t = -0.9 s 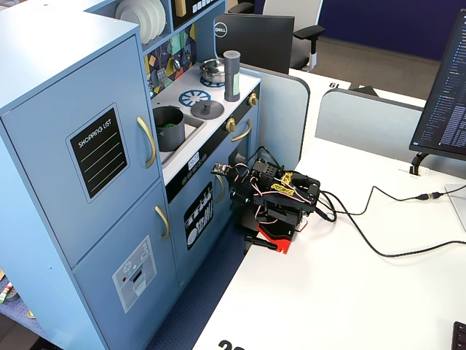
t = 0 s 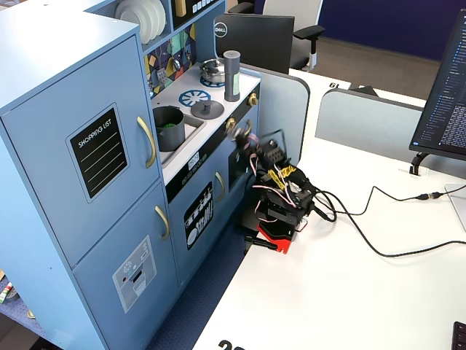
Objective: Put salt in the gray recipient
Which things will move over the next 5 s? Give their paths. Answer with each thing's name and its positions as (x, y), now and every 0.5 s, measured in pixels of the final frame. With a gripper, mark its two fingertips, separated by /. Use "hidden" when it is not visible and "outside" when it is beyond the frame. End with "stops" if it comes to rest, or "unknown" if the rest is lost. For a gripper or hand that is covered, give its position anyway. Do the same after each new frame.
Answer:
gray cylindrical salt shaker: (232, 76) (232, 76) (232, 76) (232, 76) (225, 74) (204, 68) (177, 88) (171, 95) (169, 97) (167, 100) (166, 101)
black robot gripper: (232, 166)/(237, 165) (239, 105)/(247, 100) (221, 84)/(241, 78) (213, 78)/(237, 71) (213, 71)/(230, 68) (196, 62)/(212, 66) (168, 76)/(176, 93) (161, 82)/(165, 102) (161, 84)/(161, 106) (160, 87)/(157, 109) (159, 88)/(156, 110)

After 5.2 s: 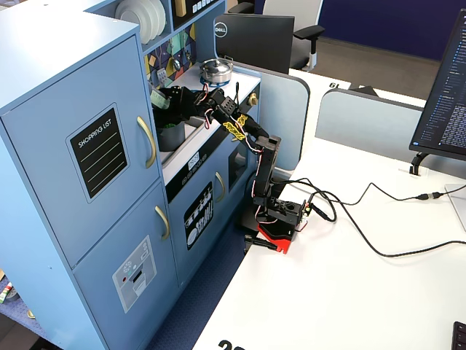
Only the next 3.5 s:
gray cylindrical salt shaker: (165, 101) (182, 69) (216, 53) (230, 72) (230, 74) stops
black robot gripper: (158, 89)/(155, 110) (168, 58)/(178, 77) (205, 49)/(222, 51) (218, 69)/(235, 67) (218, 70)/(235, 68) (219, 76)/(236, 74) (227, 94)/(243, 90) (227, 165)/(234, 164)

